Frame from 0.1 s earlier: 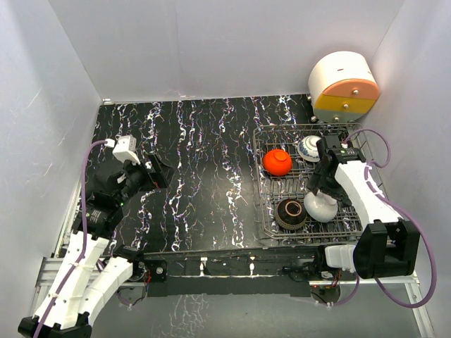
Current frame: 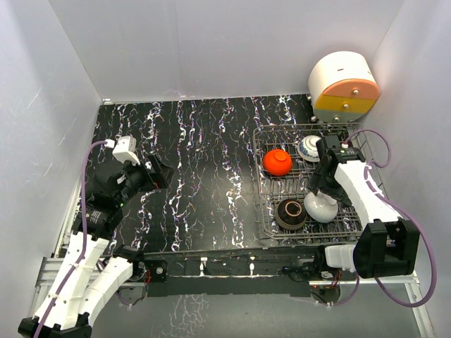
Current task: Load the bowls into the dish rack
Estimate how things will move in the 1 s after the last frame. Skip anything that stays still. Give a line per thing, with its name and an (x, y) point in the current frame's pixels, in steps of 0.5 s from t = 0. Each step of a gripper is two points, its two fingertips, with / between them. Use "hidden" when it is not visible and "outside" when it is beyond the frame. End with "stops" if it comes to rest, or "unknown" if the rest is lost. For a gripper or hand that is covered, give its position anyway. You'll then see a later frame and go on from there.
plain white bowl: (321, 206) (324, 211) (327, 216)
robot's right gripper: (319, 194)/(343, 206) (331, 198)/(354, 211) (301, 171)/(326, 180)

